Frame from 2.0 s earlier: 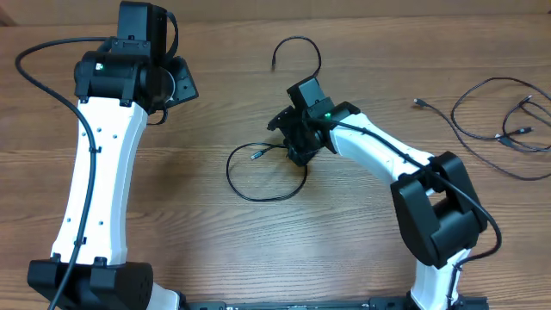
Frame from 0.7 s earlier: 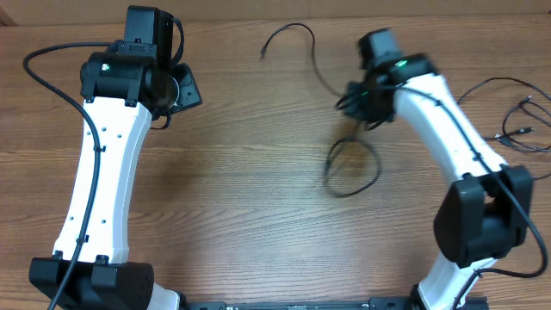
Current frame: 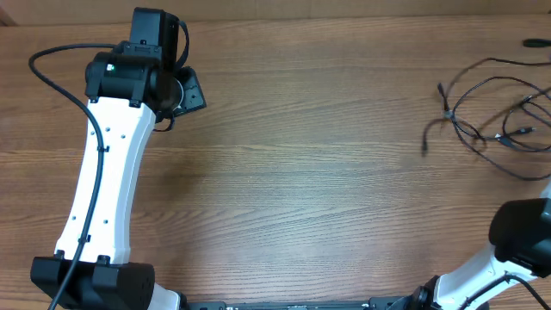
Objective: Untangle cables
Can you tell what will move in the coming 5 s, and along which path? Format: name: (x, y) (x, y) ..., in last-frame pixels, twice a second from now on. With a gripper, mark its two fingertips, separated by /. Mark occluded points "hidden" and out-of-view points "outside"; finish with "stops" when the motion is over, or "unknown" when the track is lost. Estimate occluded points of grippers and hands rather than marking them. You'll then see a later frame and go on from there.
short black cable: (491, 102) (507, 118) (486, 119) stops
robot's left gripper: (170, 106)/(196, 97) (173, 106)/(198, 97) (170, 106)/(203, 94) (177, 116)/(222, 105) (152, 158)/(203, 149) (153, 167)/(204, 158) (143, 197)/(192, 185) (140, 203)/(190, 191) stops
robot's right gripper: outside outside (549, 47)/outside (431, 77)/(469, 95) (401, 100)/(446, 112) (405, 122)/(452, 134) (415, 138)/(463, 148) (418, 142)/(468, 152) (410, 141)/(457, 151) (413, 145)/(461, 154) (432, 128)/(485, 133)

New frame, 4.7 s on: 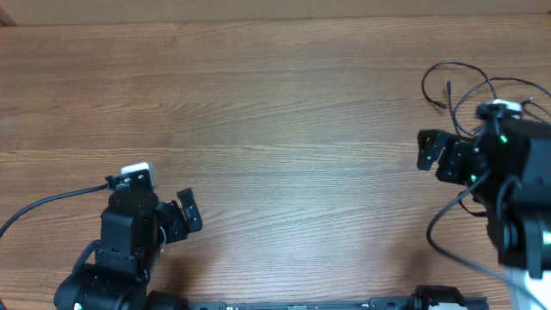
robot's left gripper: (140, 203)/(190, 191) (140, 203)/(190, 191) (140, 203)/(190, 191) (140, 203)/(190, 191) (140, 203)/(190, 191) (140, 203)/(190, 191) (140, 203)/(190, 191) (125, 193)/(176, 179) (115, 169)/(168, 161) (117, 173)/(171, 167) (146, 177)/(195, 181)
robot's right gripper: (423, 134)/(474, 143) (426, 135)/(478, 134) (409, 159)/(457, 153) (400, 169)/(446, 164) (391, 176)/(435, 170) stops

